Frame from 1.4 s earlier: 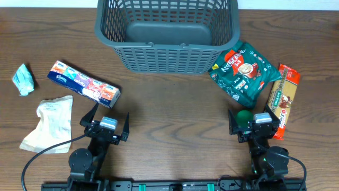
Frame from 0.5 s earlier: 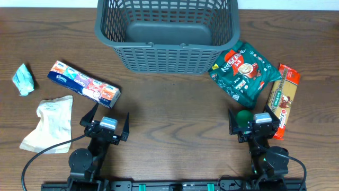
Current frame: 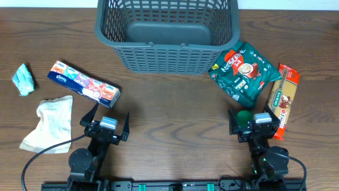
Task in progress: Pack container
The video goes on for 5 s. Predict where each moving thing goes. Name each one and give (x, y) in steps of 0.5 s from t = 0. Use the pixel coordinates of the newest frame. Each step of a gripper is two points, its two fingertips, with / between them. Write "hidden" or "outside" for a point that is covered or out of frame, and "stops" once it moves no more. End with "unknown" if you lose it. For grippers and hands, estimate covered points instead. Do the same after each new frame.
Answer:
robot's left gripper: (99, 104)/(127, 112) (96, 108)/(123, 110) (77, 86)/(107, 80) (56, 79)/(84, 62) (72, 84)/(87, 61) (83, 91)/(93, 68) (82, 97)/(90, 75) (87, 97)/(93, 82) (79, 70)/(83, 64) outside outside
robot's right gripper: (234, 110)/(263, 106) (234, 108)/(260, 109) (246, 97)/(273, 103) (270, 80)/(299, 93) (275, 63)/(303, 77) (269, 63)/(294, 76) (270, 59)/(296, 71) stops

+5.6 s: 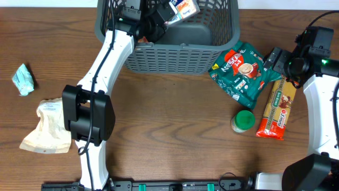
grey plastic basket: (167, 33) (167, 33) (166, 34) (163, 37) (161, 39) stops
Kleenex tissue multipack: (165, 22) (162, 34) (162, 37) (159, 44) (157, 48) (158, 51) (160, 54) stops
robot's left gripper: (160, 20)/(164, 25) (155, 31)/(162, 42) (154, 36)/(161, 46) (152, 45)/(159, 55) (151, 50)/(157, 60) (151, 48)/(158, 59) (143, 37)/(157, 57) outside/(120, 8) outside/(16, 35) outside/(19, 64) (5, 83)/(30, 70)

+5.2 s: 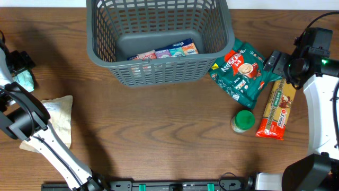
small teal packet: (23, 80) (25, 83) (27, 87) (49, 50) (103, 24) (162, 34) (167, 51) (177, 64) (179, 67) stops
robot's left gripper: (5, 81)/(30, 69) (17, 85)/(39, 74) (33, 84)/(35, 83) (40, 38)/(43, 37) outside/(136, 1) (169, 24)/(170, 27) (164, 32)/(170, 46) outside/(152, 17) (9, 72)/(41, 50) (17, 91)/(50, 77) (55, 113)/(83, 108)

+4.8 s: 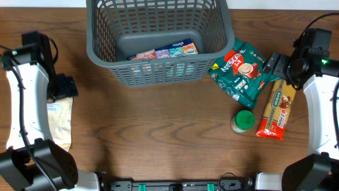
grey plastic basket: (160, 40) (160, 40) (160, 40) (160, 40) (160, 40) (160, 40) (163, 40) (169, 39) stops
Kleenex tissue multipack: (161, 55) (161, 55) (161, 55) (161, 55) (161, 55) (161, 55) (164, 55) (169, 53) stops
small teal packet: (179, 67) (179, 67) (179, 67) (179, 67) (179, 67) (179, 67) (182, 67) (188, 65) stops
cream pouch: (51, 126) (51, 126) (51, 126) (52, 126) (56, 125) (63, 93) (82, 28) (132, 19) (150, 35) (148, 53) (149, 46)
robot's left gripper: (41, 103)/(71, 97) (43, 106)/(72, 105) (31, 116)/(58, 113) (44, 124)/(68, 121) (56, 124)/(61, 123) (62, 90)/(65, 90) (84, 15)/(87, 16) (126, 2)/(129, 4) (147, 29)/(148, 32) (142, 42)/(153, 59) (137, 41)/(149, 60)

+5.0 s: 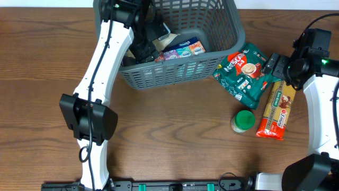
grey plastic basket: (169, 41) (160, 41) (150, 41) stops
Kleenex tissue multipack: (169, 55) (162, 55) (154, 56) stops
small teal packet: (188, 67) (182, 68) (172, 68) stops
cream pouch: (149, 46) (148, 46) (138, 46) (134, 46) stops
green Nescafe bag: (246, 73) (246, 73) (246, 73) (246, 73) (246, 73) (246, 73) (246, 73) (245, 72) (239, 65) (234, 60) (235, 60)
robot's left gripper: (137, 41)/(149, 60) (113, 38)/(129, 54) (103, 35)/(120, 51) (116, 22)/(138, 41) outside/(37, 28) outside/(35, 42) (0, 48)/(37, 42) stops
robot's right gripper: (269, 67)/(295, 78) (269, 67)/(295, 78) (268, 67)/(295, 78) (268, 67)/(295, 77) (288, 58)/(317, 73) (284, 52)/(306, 73) (261, 57)/(279, 74) (248, 66)/(265, 81) (241, 59)/(257, 73) (244, 62)/(245, 62) (245, 61)/(246, 62)

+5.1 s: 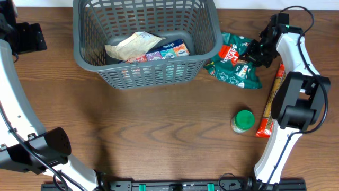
grey plastic basket: (148, 41) (148, 41) (148, 41) (148, 41) (149, 41) (154, 41) stops
Kleenex tissue multipack: (152, 56) (152, 56) (152, 56) (152, 56) (153, 56) (157, 57) stops
small teal packet: (171, 68) (171, 68) (171, 68) (171, 68) (171, 69) (175, 70) stops
green Nescafe bag: (235, 60) (271, 28) (230, 3) (156, 19) (157, 44) (172, 44) (176, 42) stops
robot's right gripper: (247, 60)/(249, 61) (289, 15)/(292, 16) outside (160, 7)/(161, 4) (164, 31)/(165, 29) (184, 34)/(186, 33) (187, 35)/(190, 33) (181, 35)/(200, 26) (176, 6)/outside (314, 16)/outside (306, 79)/(332, 102)

